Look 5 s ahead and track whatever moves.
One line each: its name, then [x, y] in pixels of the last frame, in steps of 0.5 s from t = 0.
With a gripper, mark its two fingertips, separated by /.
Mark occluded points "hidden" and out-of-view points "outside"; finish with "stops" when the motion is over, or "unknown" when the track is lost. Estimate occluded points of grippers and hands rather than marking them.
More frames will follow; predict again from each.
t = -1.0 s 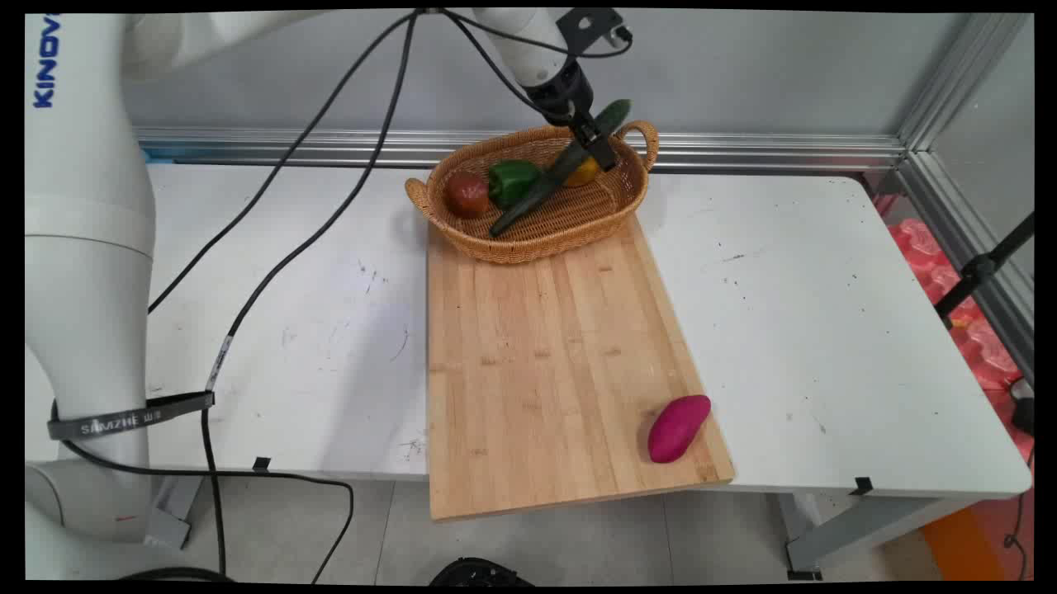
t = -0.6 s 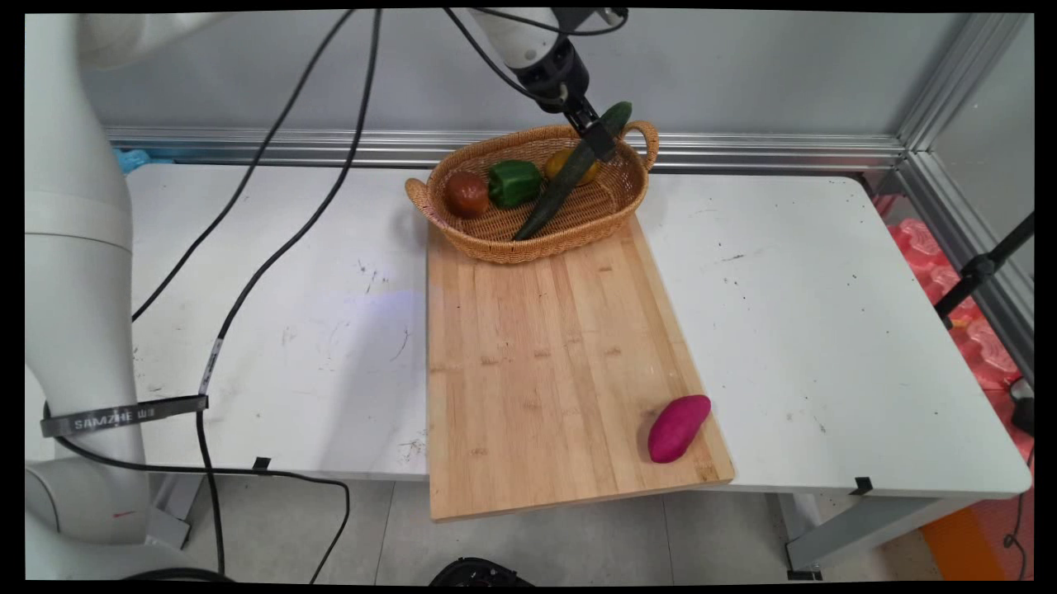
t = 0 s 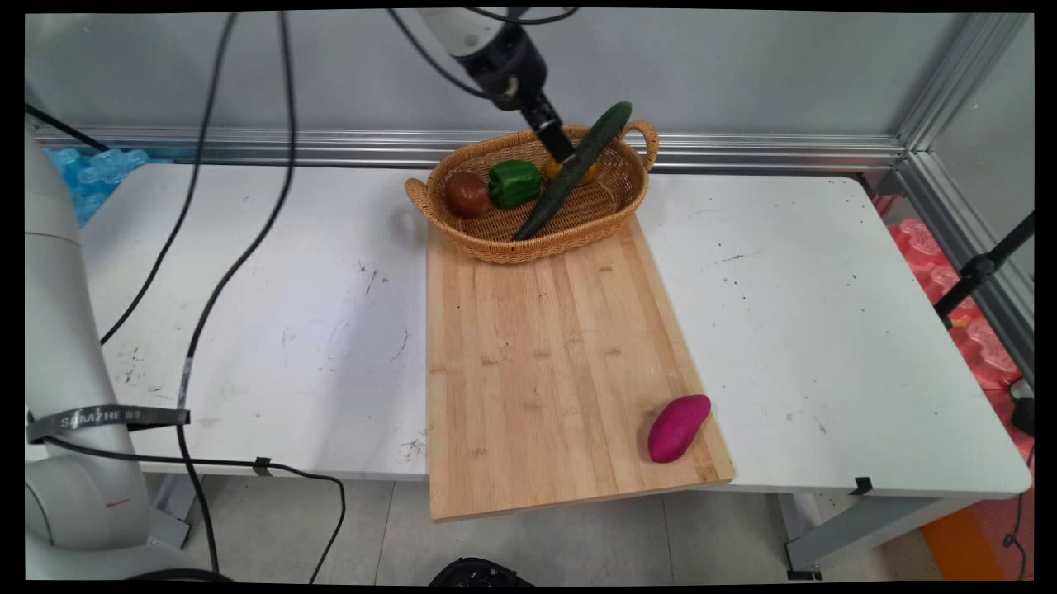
black robot gripper: [571, 163]/[561, 158] [519, 176]/[506, 173] [472, 173]/[459, 168] [476, 149]/[464, 146] [504, 132]/[494, 129] [546, 134]/[535, 132] [586, 158]/[571, 155] [594, 179]/[574, 167] [590, 188]/[573, 174] [586, 181]/[573, 169] [593, 164]/[581, 156]

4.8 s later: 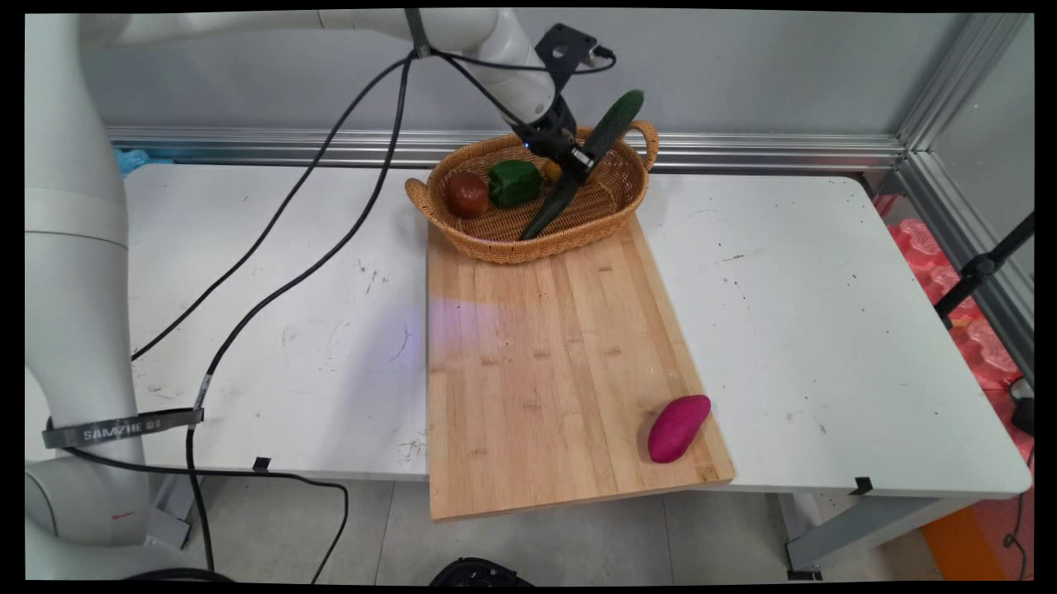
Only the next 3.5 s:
long green cucumber: [585, 162] [598, 151] [604, 165] [595, 226] [583, 281] [574, 305] [565, 330] [560, 343]
black robot gripper: [590, 170]/[576, 160] [599, 156]/[587, 151] [600, 169]/[589, 164] [585, 237]/[574, 226] [567, 295]/[557, 281] [551, 319]/[545, 302] [535, 343]/[533, 324] [527, 356]/[527, 335]

